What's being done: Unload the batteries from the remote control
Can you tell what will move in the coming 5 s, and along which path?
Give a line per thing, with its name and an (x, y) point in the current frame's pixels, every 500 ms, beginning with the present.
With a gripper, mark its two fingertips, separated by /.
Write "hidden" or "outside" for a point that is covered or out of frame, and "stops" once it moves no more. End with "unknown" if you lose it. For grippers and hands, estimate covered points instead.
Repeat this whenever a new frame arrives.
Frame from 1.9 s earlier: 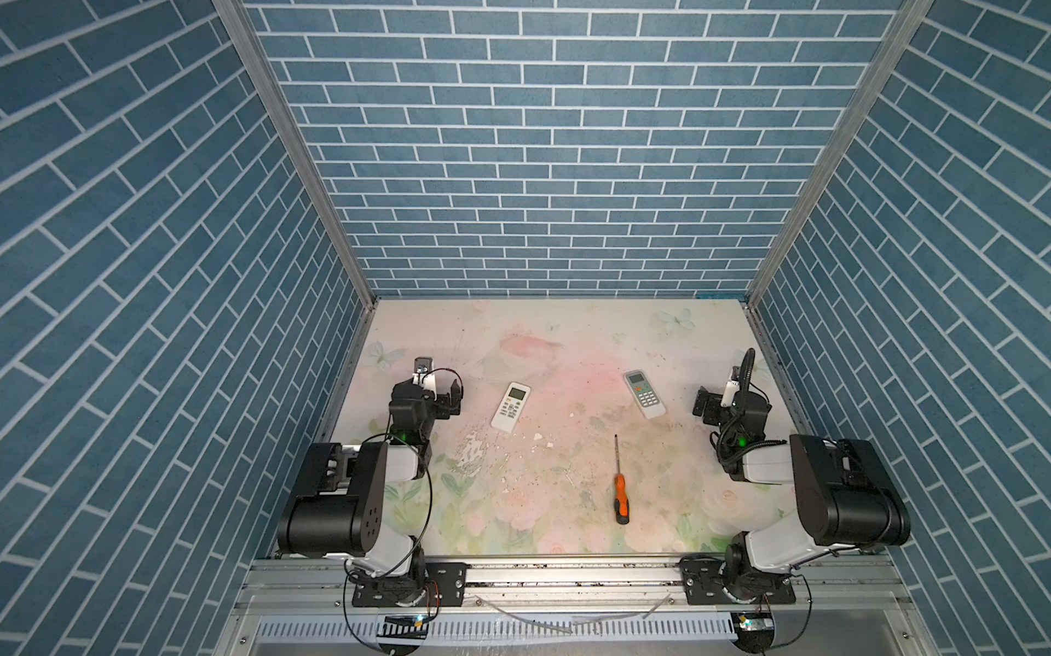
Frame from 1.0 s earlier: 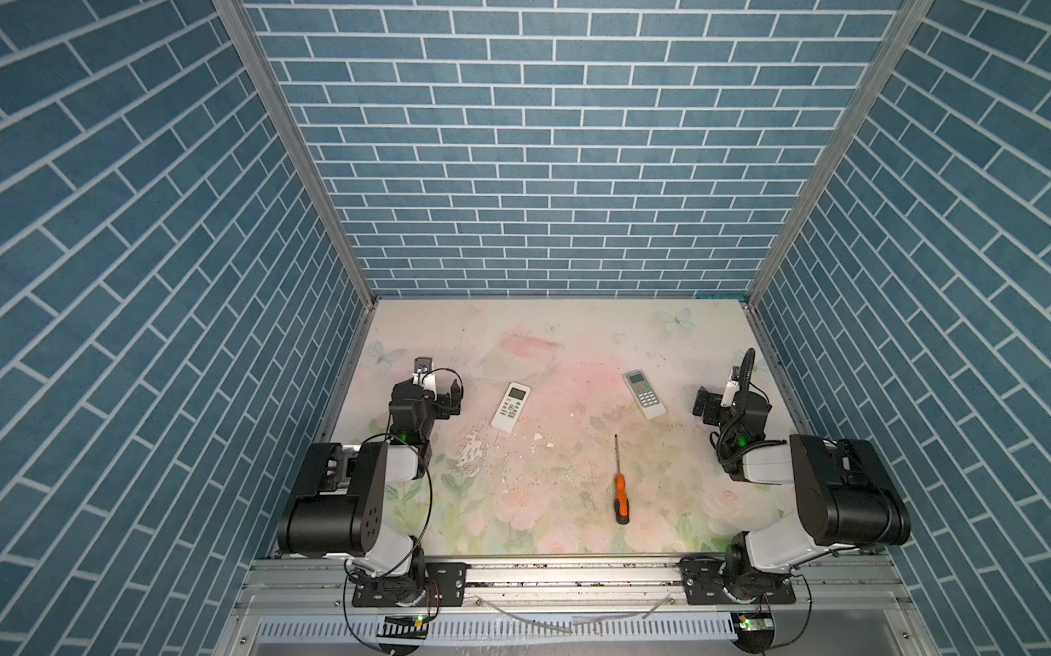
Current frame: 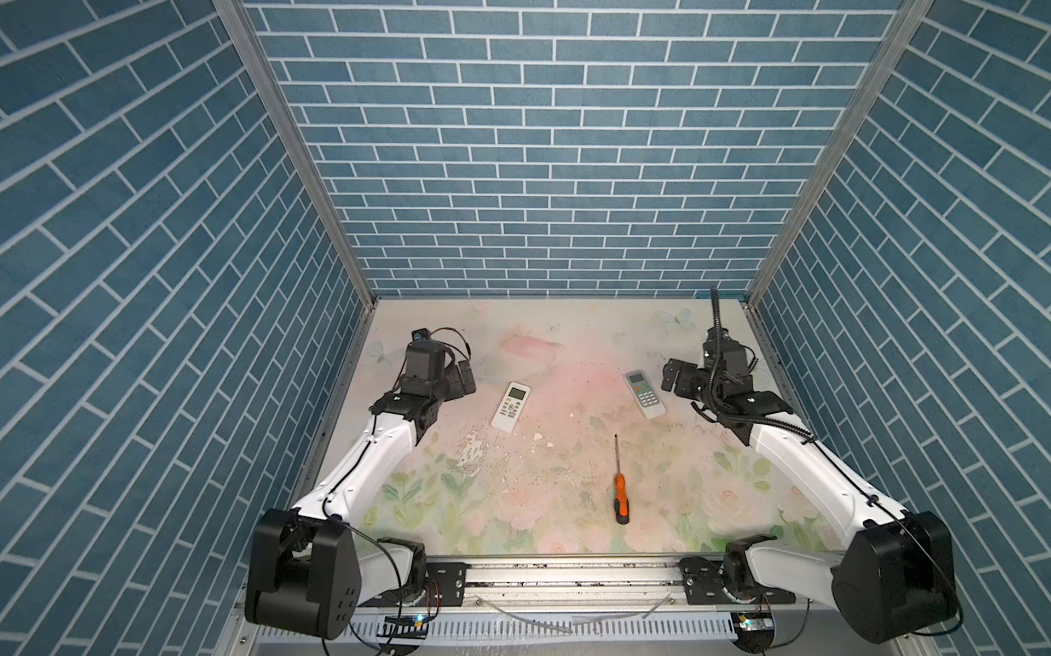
white remote control: (511, 407) (511, 407) (511, 407) (511, 407) (516, 401) (529, 389) (539, 378) stops
robot's left gripper: (429, 380)/(469, 370) (476, 394)/(514, 397) (498, 401)/(528, 409) (501, 406)/(521, 411) (510, 400)/(530, 402) (525, 390)/(544, 385) (537, 376)/(553, 368) (537, 373)/(553, 364) (537, 377)/(552, 367) (536, 375)/(551, 365) (512, 356)/(536, 339)
robot's right gripper: (665, 370)/(705, 380) (641, 385)/(678, 388) (637, 387)/(674, 390) (632, 385)/(668, 387) (618, 388)/(649, 389) (578, 394)/(590, 393) (552, 389)/(565, 388) (543, 386)/(555, 385) (542, 386)/(547, 386) (542, 385)/(548, 385) (554, 390)/(559, 389)

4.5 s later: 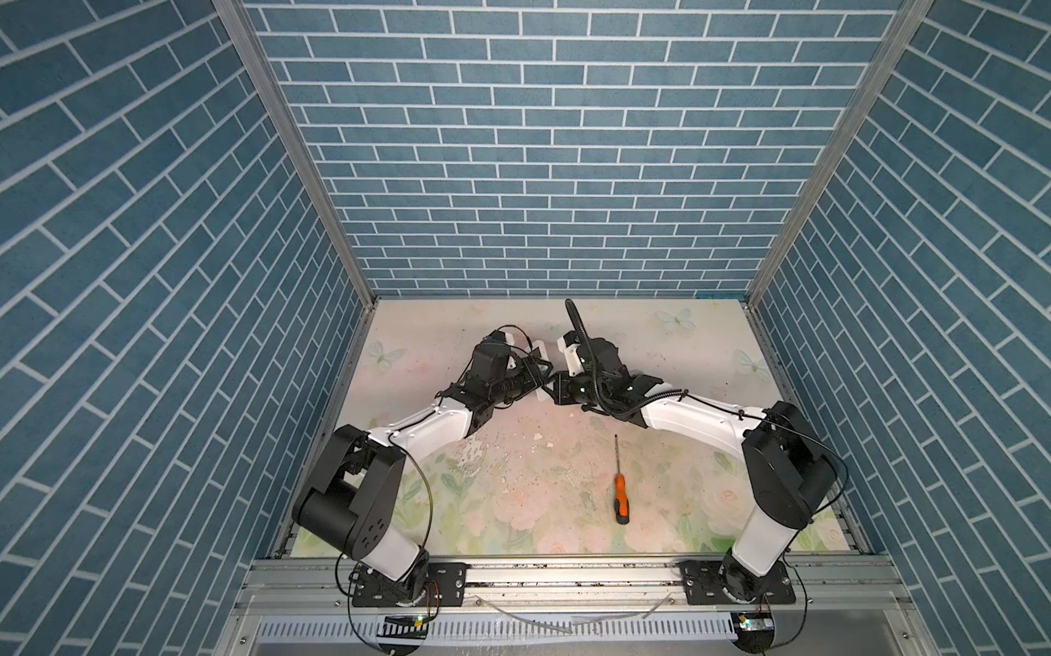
white remote control: (542, 372) (542, 373) (536, 369) (529, 371) (524, 375) (523, 374) hidden hidden hidden (529, 344) (530, 340)
robot's left gripper: (536, 375)/(551, 365) (513, 356)/(536, 340) (511, 372)/(535, 352) (524, 376)/(538, 361) (527, 375)/(535, 366) (528, 375)/(539, 360) (532, 371)/(536, 363) (532, 371)/(536, 363) (522, 352)/(524, 347) (517, 339)/(519, 334) (517, 335)/(518, 332)
robot's right gripper: (542, 385)/(547, 385) (553, 391)/(559, 390) (554, 394)/(559, 390) (544, 393)/(549, 388) (544, 395)/(548, 389) (550, 391)/(554, 385) (551, 390)/(555, 385) (553, 388)/(557, 383) (549, 387)/(564, 370) (561, 394)/(581, 378) (570, 341)/(585, 344)

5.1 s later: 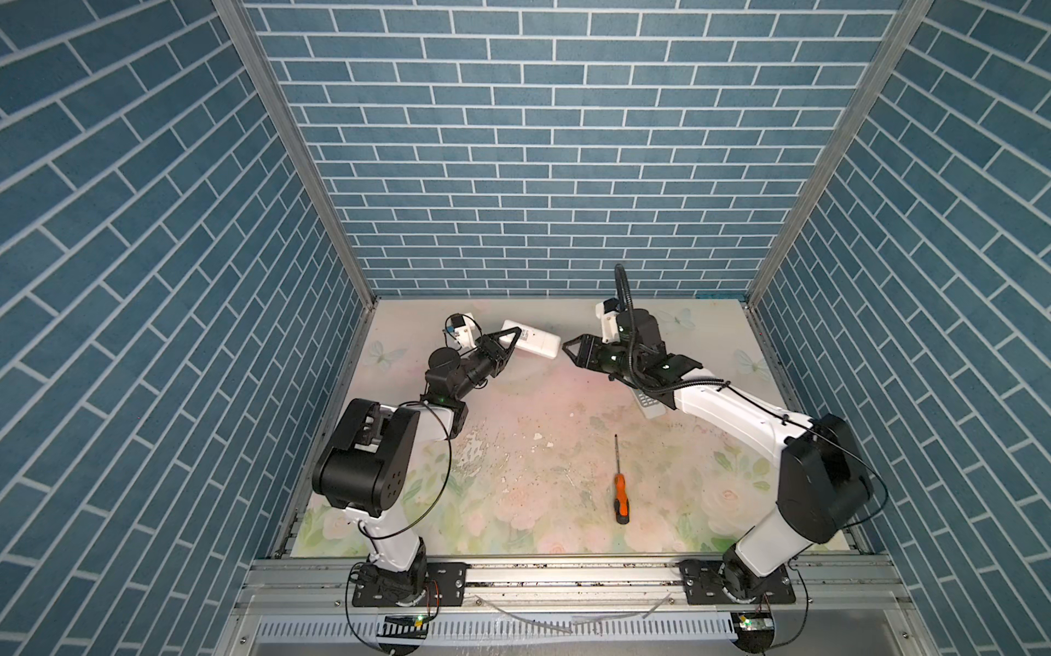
white remote control: (530, 339) (537, 341) (536, 340) (536, 340) (535, 336) (537, 336) (536, 335) (534, 334) (531, 340) (524, 371) (513, 410)
small white battery cover: (550, 346) (555, 349) (555, 349) (555, 348) (555, 344) (555, 345) (556, 345) (558, 343) (566, 347) (576, 353) hidden
robot's left gripper: (519, 332)/(520, 330) (526, 334)/(528, 332) (524, 332)/(525, 330) (524, 332)/(525, 330) (525, 328)/(526, 325) (526, 328)/(527, 326) (525, 328)/(526, 326) (523, 327)/(525, 324) (523, 327)/(524, 325) (510, 375)/(512, 372) (502, 404)/(505, 402)
robot's right gripper: (562, 347)/(577, 352) (551, 345)/(564, 351) (553, 340)/(560, 345) (553, 340)/(561, 346) (558, 339)/(563, 342) (556, 344)/(563, 348) (559, 345)/(563, 348) (556, 343)/(557, 344) (558, 345)/(558, 346) (583, 369)/(584, 369) (588, 383)/(589, 383)

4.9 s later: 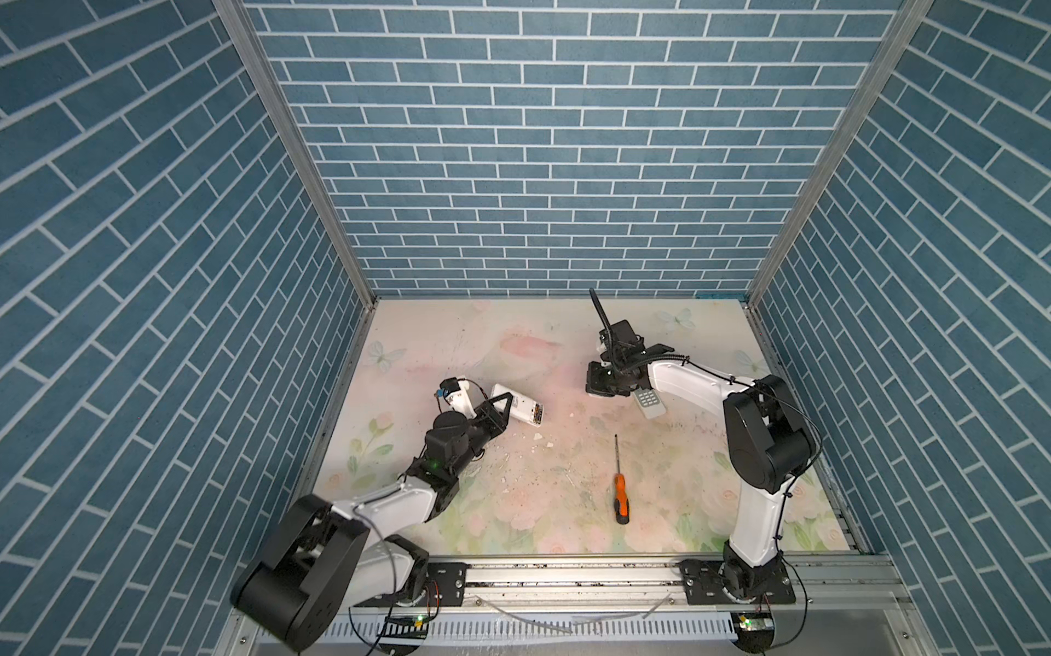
white remote control: (516, 403) (501, 435) (505, 438) (505, 446) (504, 449) (504, 449) (504, 449) (504, 449) (504, 449) hidden hidden
orange-handled screwdriver: (619, 481) (619, 481) (619, 481) (619, 481) (619, 481) (619, 481) (619, 481) (605, 455) (566, 434) (561, 428) (557, 419)
robot's left gripper: (506, 399)/(510, 396) (491, 431)/(495, 427) (489, 437)/(497, 429) (477, 452)/(490, 441) (470, 468)/(486, 455) (470, 462)/(487, 448) (470, 463)/(487, 449) (507, 443)/(526, 432) (544, 423)/(560, 417) (561, 425)/(568, 423) (563, 414)/(569, 412)
robot's right gripper: (588, 387)/(589, 387) (589, 389)/(593, 390) (588, 383)/(592, 384) (588, 387)/(595, 387) (603, 430)/(616, 428) (608, 486)/(631, 483) (614, 506)/(626, 506) (605, 482)/(617, 478) (570, 465)/(580, 460) (561, 454)/(571, 450) (560, 445)/(574, 440)

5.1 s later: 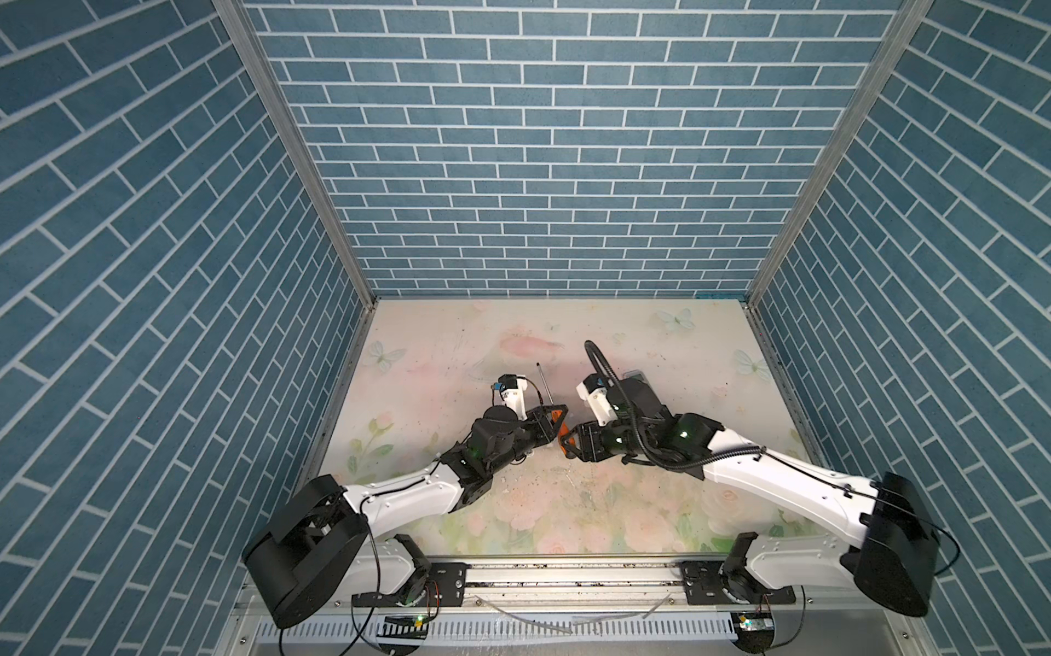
orange-handled screwdriver: (557, 417) (560, 385) (563, 378) (574, 378) (580, 379) (583, 379) (586, 381) (590, 382) (606, 386) (607, 409) (604, 435)
robot's left gripper: (559, 408)/(565, 406) (562, 373)/(565, 369) (565, 371)/(568, 366) (579, 372)/(581, 367) (585, 372)/(586, 368) (589, 374)/(590, 369) (590, 377)/(592, 372) (575, 380)/(579, 372) (487, 387)/(494, 378) (491, 426)/(491, 426) (490, 436)/(491, 436)
robot's right gripper: (563, 440)/(581, 435) (569, 418)/(585, 417) (567, 404)/(582, 401) (571, 390)/(583, 388) (573, 389)/(584, 388) (578, 390)/(589, 387) (583, 390)/(591, 388) (599, 384)/(608, 382) (605, 397)/(614, 395) (610, 420)/(620, 419) (605, 446)/(614, 446)

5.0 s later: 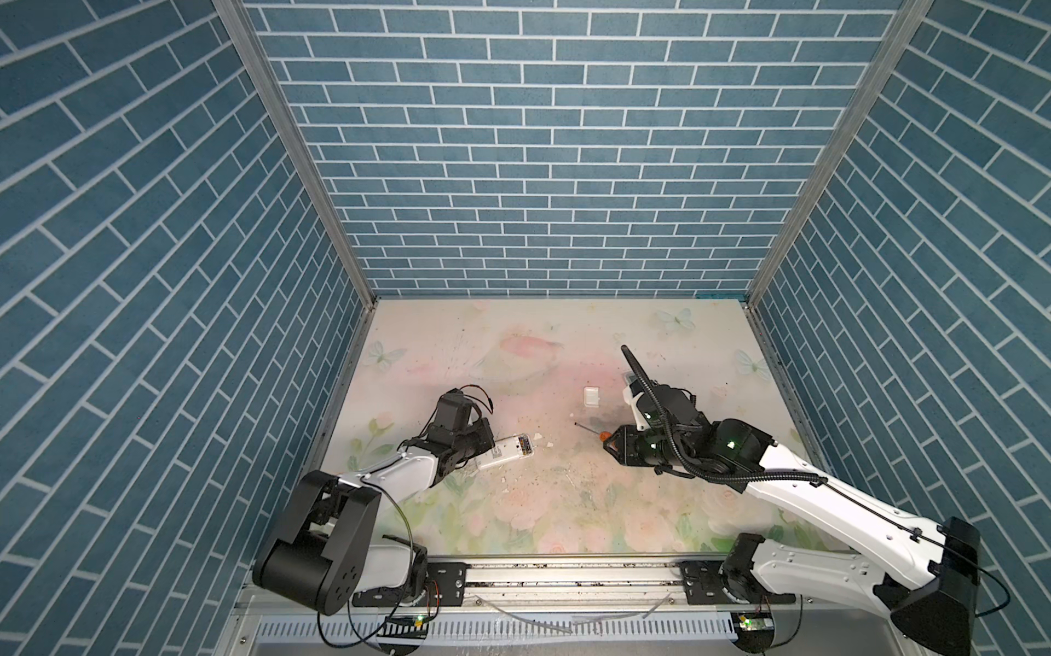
orange-handled screwdriver: (604, 435) (604, 440) (603, 430) (603, 427) (600, 428) (594, 434) (588, 441) stops
robot's left gripper: (490, 436)/(491, 436) (499, 448)/(499, 448) (489, 449)/(510, 443) (500, 459)/(527, 460) (503, 462)/(522, 465) (517, 470)/(537, 478) (519, 471)/(539, 480) (523, 468)/(543, 477) stops
robot's right gripper: (605, 445)/(614, 446) (601, 446)/(611, 447) (601, 434)/(611, 435) (602, 428)/(611, 430) (598, 427)/(608, 428) (596, 426)/(605, 429) (586, 447)/(595, 451) stops

